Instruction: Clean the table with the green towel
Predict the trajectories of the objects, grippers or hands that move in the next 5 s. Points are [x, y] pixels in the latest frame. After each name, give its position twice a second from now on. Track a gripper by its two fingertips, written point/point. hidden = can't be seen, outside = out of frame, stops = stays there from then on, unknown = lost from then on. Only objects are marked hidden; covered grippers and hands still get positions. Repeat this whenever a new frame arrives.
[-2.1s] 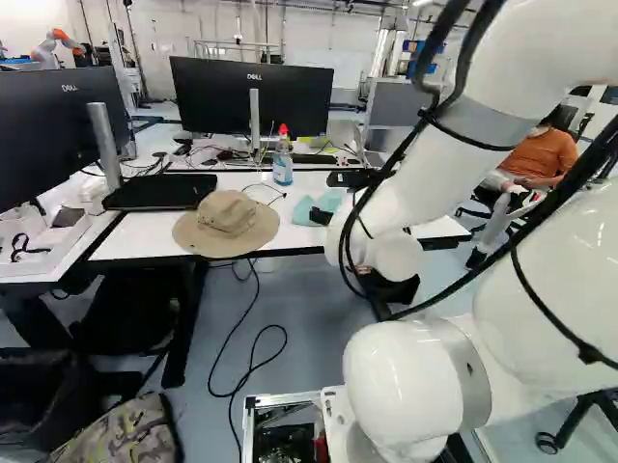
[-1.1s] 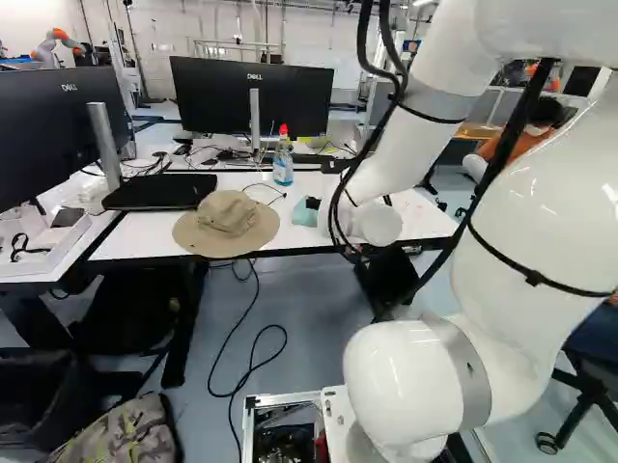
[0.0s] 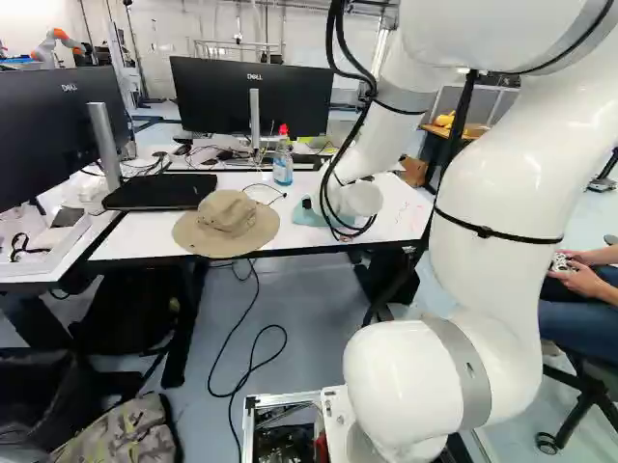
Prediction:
green towel: [320, 209] [320, 209] [321, 208] [322, 206] [325, 195] [326, 187] [325, 184] [324, 186] [323, 189] stops
robot's right gripper: [309, 205]/[344, 204] [308, 206]/[343, 206] [319, 206]/[330, 206] [323, 202]/[328, 202] [327, 188]/[332, 188] [325, 177]/[330, 177] [322, 174]/[327, 174] [322, 179]/[326, 180] [322, 187]/[326, 187] stops

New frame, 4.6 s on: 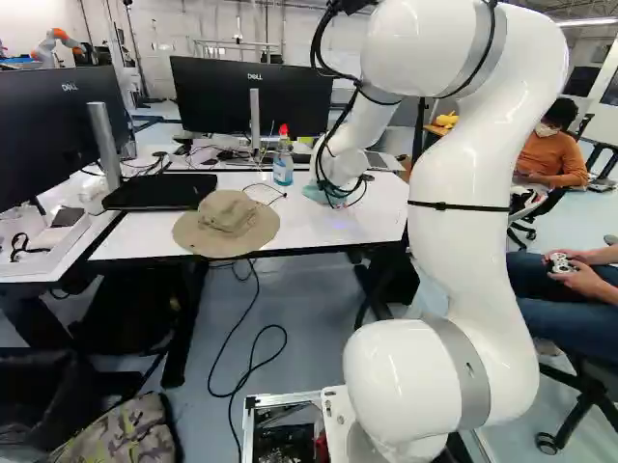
green towel: [324, 192] [324, 192] [326, 192] [328, 192] [337, 193] [337, 195] [328, 195] [325, 190] [334, 190] [334, 192] [330, 194]
robot's right gripper: [322, 189]/[326, 189] [322, 190]/[326, 190] [322, 190]/[326, 190] [327, 190]/[332, 190] [339, 190]/[343, 190] [335, 193]/[340, 193] [323, 192]/[328, 192] [324, 187]/[328, 187] [332, 186]/[337, 186] [338, 191]/[342, 191] [330, 193]/[334, 194]

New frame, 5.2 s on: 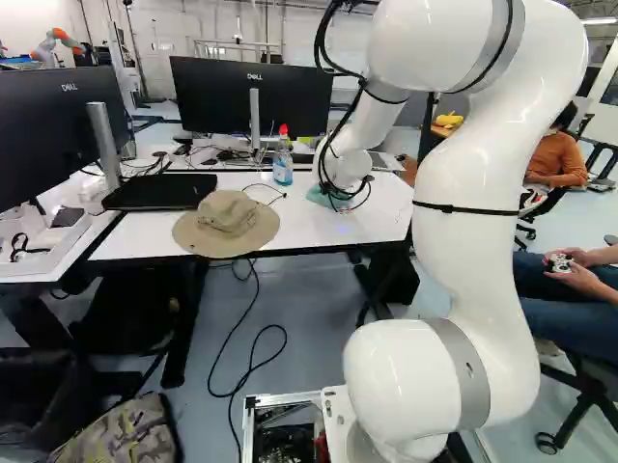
green towel: [329, 195] [327, 195] [325, 194] [323, 194] [325, 201] [328, 202] [334, 195] [342, 187] stops
robot's right gripper: [325, 193]/[329, 193] [321, 191]/[325, 191] [320, 196]/[325, 196] [321, 189]/[325, 189] [321, 195]/[327, 195] [323, 199]/[329, 199] [332, 184]/[337, 184] [339, 178]/[344, 178] [343, 177]/[348, 178] [343, 181]/[347, 182] [342, 190]/[347, 191]

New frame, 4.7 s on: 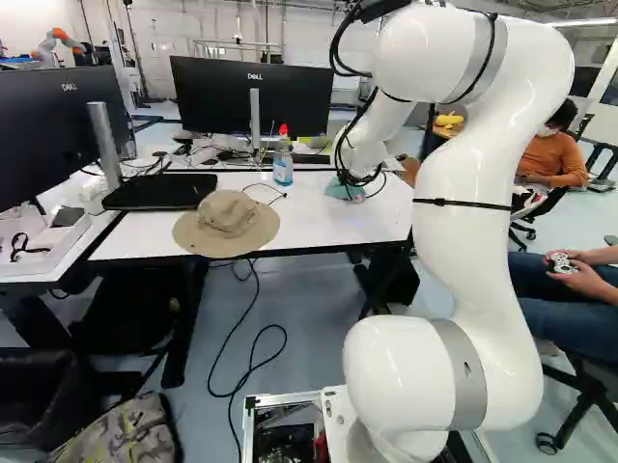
green towel: [345, 188] [346, 190] [346, 191] [343, 188] [337, 185] [331, 188] [327, 192] [331, 197] [342, 198] [349, 195] [347, 190]
robot's right gripper: [343, 184]/[347, 185] [342, 191]/[347, 191] [342, 190]/[347, 190] [342, 187]/[346, 187] [333, 184]/[337, 184] [323, 185]/[328, 185] [321, 190]/[326, 190] [327, 195]/[332, 196] [340, 197]/[345, 197] [348, 194]/[353, 194] [345, 188]/[350, 189]

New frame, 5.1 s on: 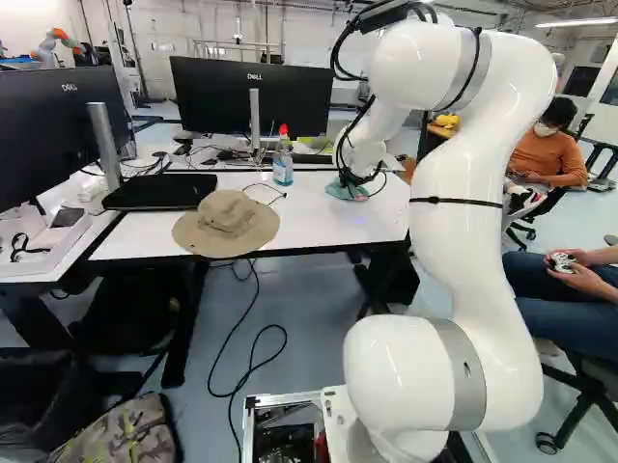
green towel: [346, 189] [338, 185] [328, 186] [323, 189] [327, 194] [336, 197] [339, 198] [335, 202] [331, 205] [332, 205] [338, 207]
robot's right gripper: [344, 187]/[349, 187] [334, 184]/[339, 184] [324, 184]/[328, 184] [318, 188]/[322, 188] [322, 193]/[327, 193] [335, 196]/[339, 196] [339, 194]/[344, 195] [337, 192]/[342, 193] [328, 200]/[333, 200] [327, 199]/[333, 199] [334, 200]/[339, 200]

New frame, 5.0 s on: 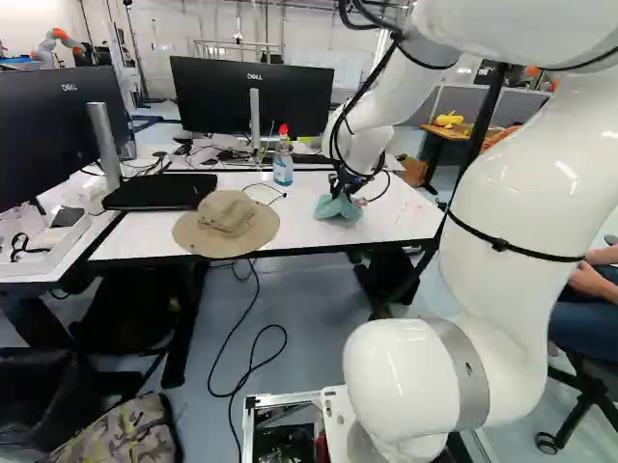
green towel: [338, 207] [351, 207] [364, 207] [376, 207] [389, 203] [394, 202] stops
robot's right gripper: [334, 200]/[339, 200] [348, 200]/[353, 201] [361, 200]/[366, 201] [374, 200]/[379, 201] [386, 195]/[392, 196] [394, 195]/[399, 197] [393, 195]/[398, 196] [392, 199]/[397, 200] stops

